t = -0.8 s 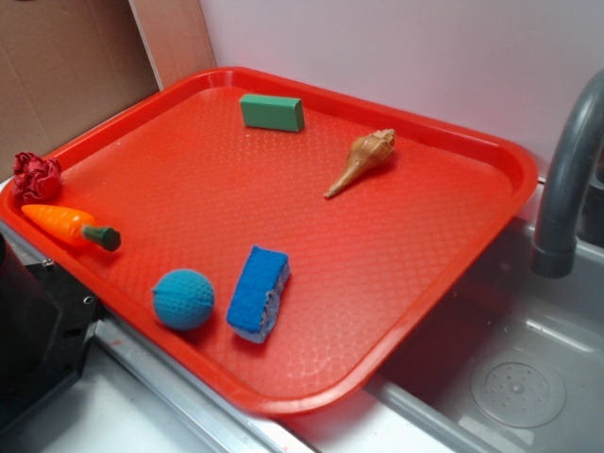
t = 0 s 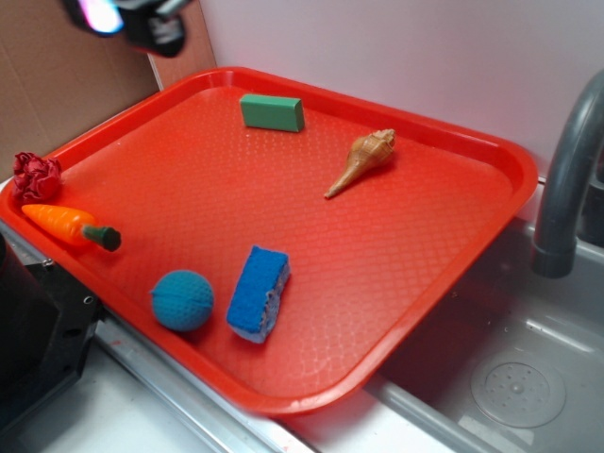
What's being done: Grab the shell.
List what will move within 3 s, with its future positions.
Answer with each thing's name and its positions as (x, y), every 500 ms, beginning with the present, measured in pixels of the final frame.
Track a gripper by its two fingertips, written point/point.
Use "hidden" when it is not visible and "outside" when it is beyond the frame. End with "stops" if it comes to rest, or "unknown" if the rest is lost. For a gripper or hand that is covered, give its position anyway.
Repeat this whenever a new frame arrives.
tan spiral seashell: (365, 157) (365, 157) (365, 157) (365, 157) (352, 156) (324, 148) (280, 125)
robot's right gripper: (114, 37)/(168, 52) (148, 45)/(199, 56) (229, 95)/(280, 114) (315, 132)/(377, 149) (335, 152)/(384, 171) (314, 164)/(353, 181) (231, 101)/(275, 114)

